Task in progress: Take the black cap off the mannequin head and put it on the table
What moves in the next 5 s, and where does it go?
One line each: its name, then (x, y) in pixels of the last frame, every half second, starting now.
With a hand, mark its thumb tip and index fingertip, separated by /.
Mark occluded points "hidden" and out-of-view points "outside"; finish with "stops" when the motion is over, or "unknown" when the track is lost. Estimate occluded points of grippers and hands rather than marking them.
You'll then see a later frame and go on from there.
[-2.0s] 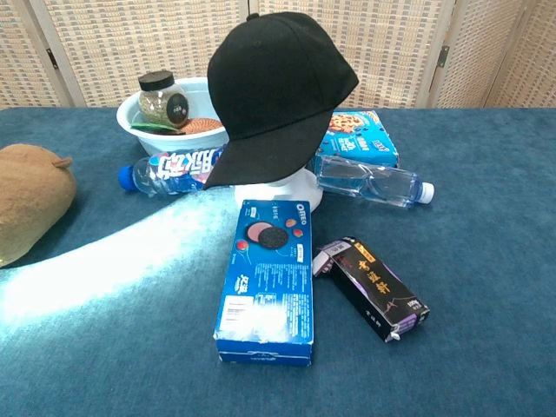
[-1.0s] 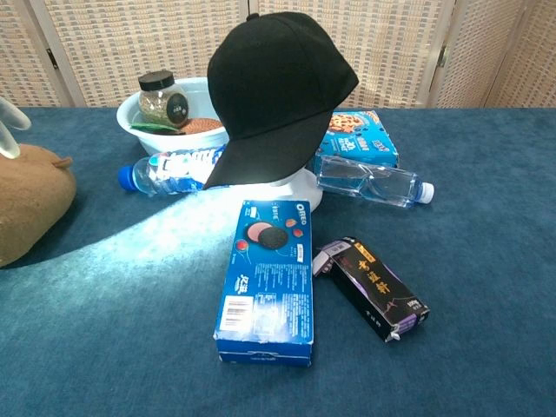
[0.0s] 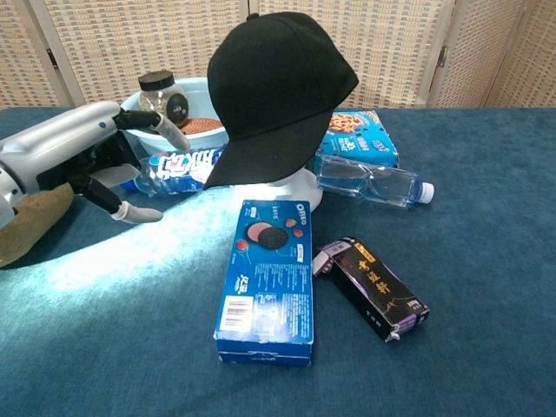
black baseball cap: (275, 98) (275, 98) (275, 98) (275, 98) (275, 98) (275, 98) (276, 98) (277, 94) (279, 82) (277, 60) (275, 45)
robot hand: (162, 216)/(188, 149) (190, 213)/(206, 154) (204, 209)/(212, 153) (213, 205)/(215, 150) (219, 200)/(215, 147) (230, 194)/(220, 143) (239, 191)/(229, 145) (232, 175)/(228, 140) (213, 153)/(220, 130) (203, 110)/(203, 94) (201, 60)/(197, 40)

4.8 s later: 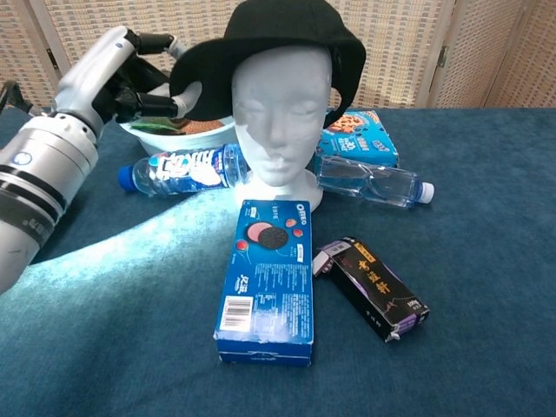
black baseball cap: (276, 51) (274, 36) (250, 28) (213, 16) (156, 21) (115, 44) (106, 92) (106, 137) (136, 168) (152, 188) (147, 206)
robot hand: (199, 83)/(195, 63) (205, 25)/(200, 4) outside outside outside outside outside (11, 99)/(15, 70) (51, 156)/(62, 137) (73, 215)/(93, 189) (42, 227)/(88, 171)

